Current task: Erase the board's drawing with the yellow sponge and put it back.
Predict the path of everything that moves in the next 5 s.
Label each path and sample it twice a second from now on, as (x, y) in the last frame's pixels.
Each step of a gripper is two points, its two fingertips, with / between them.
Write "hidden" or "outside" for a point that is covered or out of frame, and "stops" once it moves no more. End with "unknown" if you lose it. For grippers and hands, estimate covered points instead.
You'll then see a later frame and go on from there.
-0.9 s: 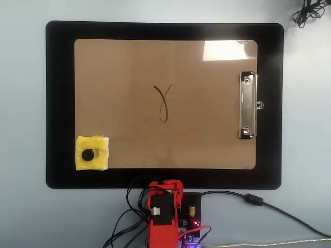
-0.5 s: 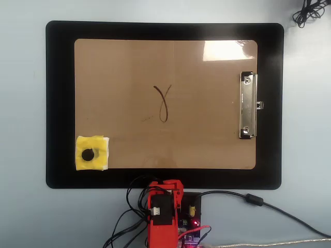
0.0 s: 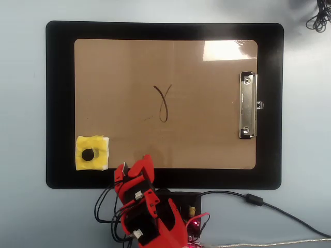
yellow sponge with black knob: (92, 153) (92, 153) (92, 153) (92, 152) (93, 150) (134, 150) (161, 131) (163, 130) (164, 128) (165, 127) (166, 124)
red robot gripper: (124, 163)/(147, 155) (77, 171)/(93, 152) (81, 163)/(98, 144) (82, 158)/(96, 142) (82, 153)/(94, 141) (124, 143)/(143, 140) (154, 122)/(170, 123) (155, 122)/(171, 122) (156, 121)/(172, 121) (158, 120)/(173, 120) (159, 116)/(173, 117)

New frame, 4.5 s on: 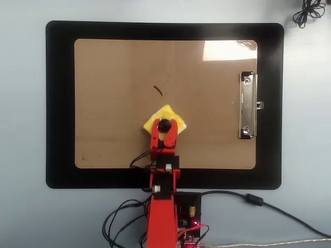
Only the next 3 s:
yellow sponge with black knob: (165, 127) (166, 124) (166, 121) (167, 129) (168, 115) (105, 139) (83, 138)
red robot gripper: (158, 120)/(173, 120) (159, 116)/(173, 117) (160, 113)/(174, 114) (162, 120)/(176, 121) (162, 105)/(176, 106) (94, 134)/(108, 126) (71, 143)/(88, 130)

